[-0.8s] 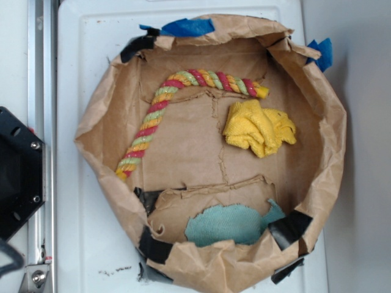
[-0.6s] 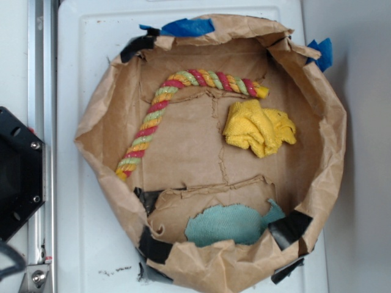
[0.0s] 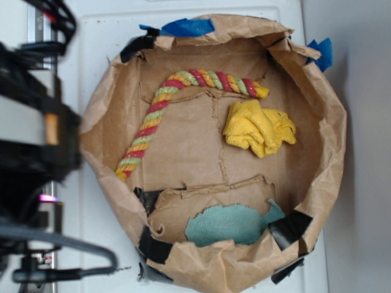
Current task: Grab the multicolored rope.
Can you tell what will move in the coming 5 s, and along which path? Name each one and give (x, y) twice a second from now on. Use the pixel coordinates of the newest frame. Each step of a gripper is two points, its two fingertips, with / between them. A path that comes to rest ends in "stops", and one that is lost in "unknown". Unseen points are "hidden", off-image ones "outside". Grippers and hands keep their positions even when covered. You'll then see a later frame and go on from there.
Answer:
multicolored twisted rope: (177, 100) (177, 100) (177, 100) (177, 100) (177, 100) (177, 100) (177, 101) (177, 102) (175, 107) (173, 108) (166, 114)
robot's right gripper: (56, 135)/(48, 229) (150, 130)/(136, 209) (210, 114)/(195, 186) (229, 117)/(211, 174) (219, 99)/(200, 150) (215, 63)/(194, 114) (226, 64)/(207, 111) (218, 82)/(201, 128) (213, 93)/(200, 125) (209, 98)/(200, 119) (204, 99)/(196, 123)

